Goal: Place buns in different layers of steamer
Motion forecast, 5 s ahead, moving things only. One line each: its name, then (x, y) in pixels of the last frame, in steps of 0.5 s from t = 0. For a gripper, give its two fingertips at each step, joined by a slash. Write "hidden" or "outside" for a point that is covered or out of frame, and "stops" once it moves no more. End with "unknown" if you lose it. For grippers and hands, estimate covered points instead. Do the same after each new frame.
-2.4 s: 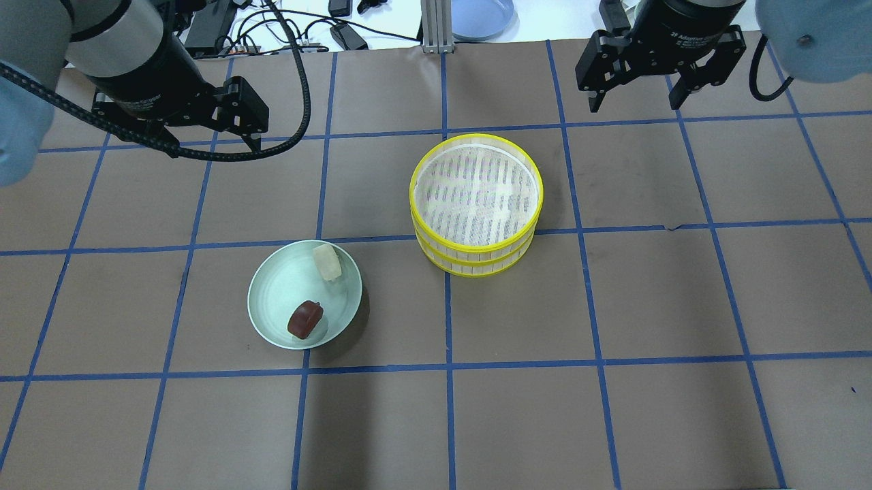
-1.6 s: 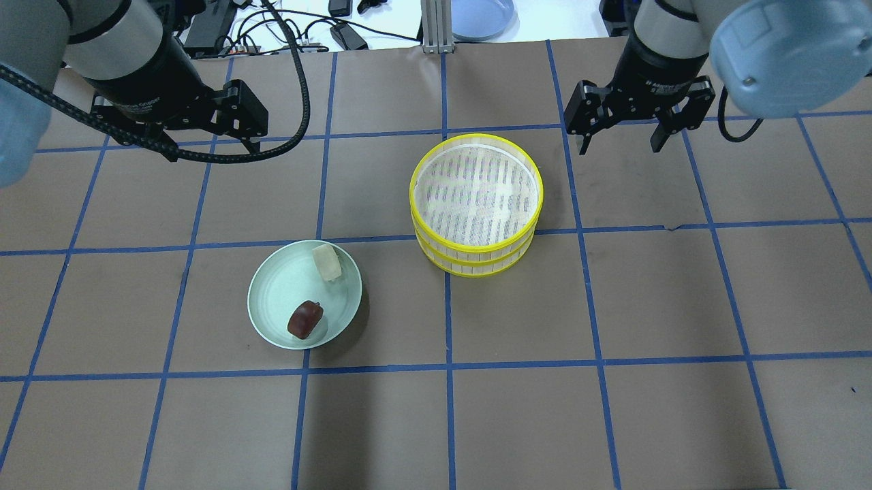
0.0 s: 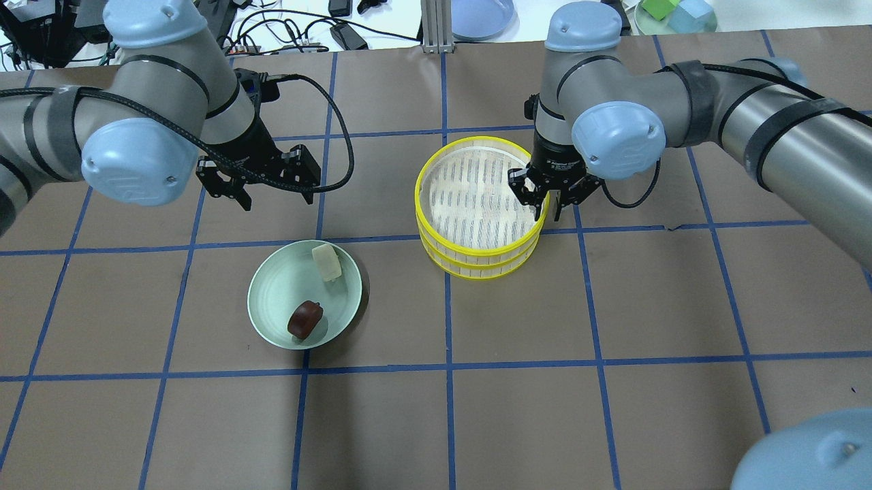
upper yellow steamer layer: (481, 201) (483, 193) (503, 184) (557, 178) (588, 184) (605, 187) (605, 189) (603, 190) (590, 190) (522, 197) (476, 206)
white bun: (327, 263) (327, 263) (327, 263) (327, 258) (329, 233) (361, 212) (428, 197) (458, 214) (456, 215) hidden hidden
robot's left gripper: (252, 207)/(308, 200) (277, 225)/(327, 218) (291, 243)/(338, 238) (304, 256)/(340, 251) (320, 246)/(326, 245) (340, 182)/(345, 180) (419, 172)/(422, 170) (454, 204)/(458, 201) (438, 204)/(470, 187) (362, 210)/(412, 198) (284, 227)/(337, 227)
robot's right gripper: (536, 216)/(557, 216) (544, 207)/(550, 208) (564, 174)/(569, 174) (631, 168)/(636, 168) (672, 168)/(677, 167) (674, 170)/(679, 170) (674, 172)/(679, 171) (672, 173)/(678, 172) (661, 175)/(667, 175) (593, 187)/(598, 187) (542, 200)/(547, 200)

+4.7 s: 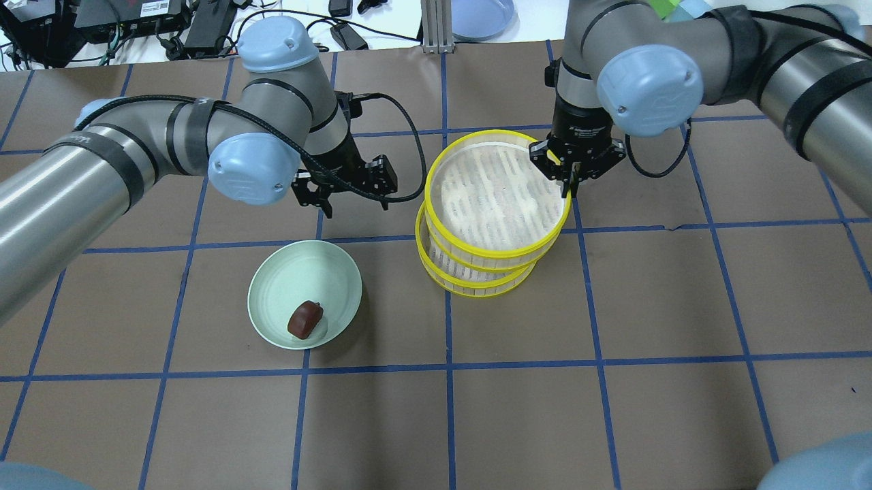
upper yellow steamer layer: (496, 200) (476, 207) (478, 211) (480, 215) stops
brown bun: (304, 318) (304, 318) (304, 318) (304, 318) (304, 318) (307, 310) (326, 268) (344, 226) (368, 187) (455, 174) (482, 239)
robot's left gripper: (333, 214)/(384, 206) (274, 239)/(327, 241) (274, 292)/(325, 297) (274, 312)/(324, 318) (273, 316)/(322, 322) (289, 323)/(314, 326) (301, 295)/(306, 295) (307, 233)/(313, 233) (368, 189)/(372, 187) (452, 176)/(456, 174) (458, 190)/(480, 176)
robot's right gripper: (567, 193)/(572, 193) (541, 201)/(546, 201) (543, 203)/(548, 203) (546, 207)/(550, 207) (546, 211)/(551, 211) (540, 210)/(558, 209) (530, 163)/(587, 161) (547, 126)/(615, 124) (557, 127)/(632, 126) (564, 138)/(641, 134) (565, 141)/(642, 136)

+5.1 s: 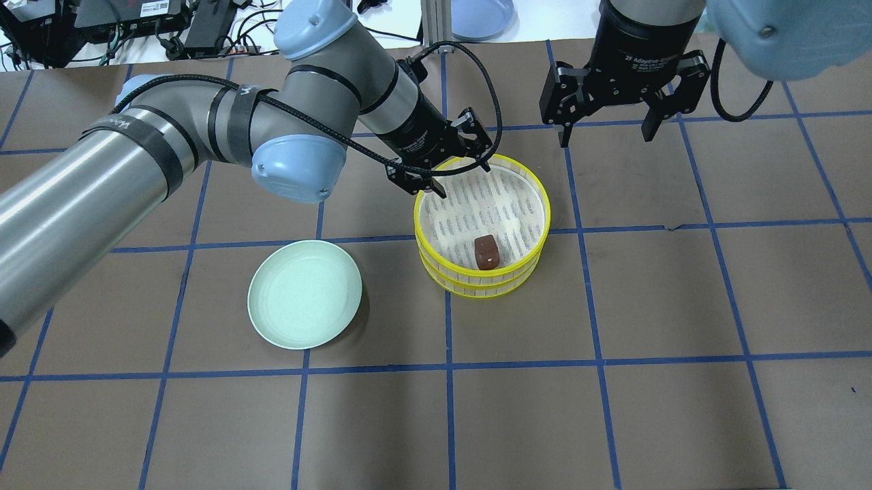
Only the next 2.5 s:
robot's left gripper: (450, 191)/(481, 171) (355, 175)/(409, 158) (241, 171)/(307, 170) (190, 169)/(265, 168) (203, 150)/(278, 144) (206, 152)/(281, 146)

